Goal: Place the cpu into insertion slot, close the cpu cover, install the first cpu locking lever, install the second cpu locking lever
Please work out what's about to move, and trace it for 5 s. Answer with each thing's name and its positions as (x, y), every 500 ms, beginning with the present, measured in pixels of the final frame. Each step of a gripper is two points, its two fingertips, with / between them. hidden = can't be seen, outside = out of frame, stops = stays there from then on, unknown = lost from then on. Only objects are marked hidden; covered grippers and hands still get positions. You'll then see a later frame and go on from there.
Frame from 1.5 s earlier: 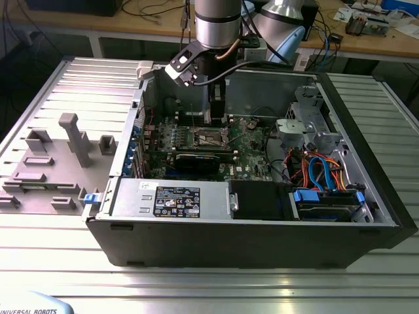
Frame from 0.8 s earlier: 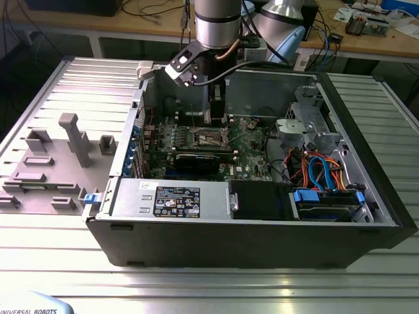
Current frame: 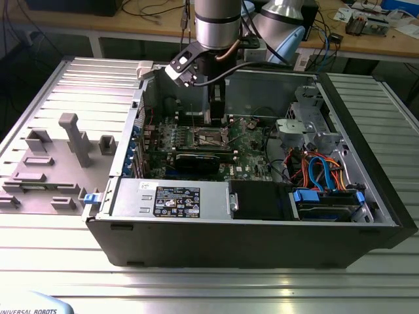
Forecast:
silver square CPU: (215, 118) (214, 120) (214, 121) (212, 125) (211, 130) (211, 132) stops
gripper: (216, 125)/(215, 112) (215, 127)/(214, 114) (214, 129)/(213, 116) (213, 130)/(212, 118) (212, 137)/(211, 124) (211, 140)/(210, 128) stops

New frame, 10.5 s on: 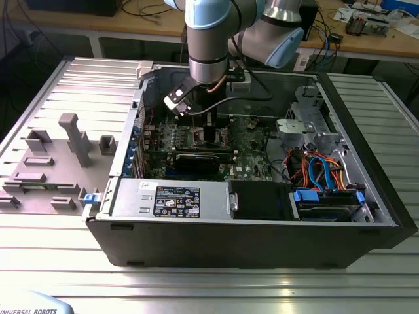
gripper: (210, 146)/(209, 132) (210, 145)/(209, 132) (210, 146)/(209, 132) (210, 145)/(209, 131) (210, 143)/(209, 129) (210, 141)/(210, 127) (210, 139)/(210, 126) (210, 137)/(210, 130) (210, 134)/(210, 133) stops

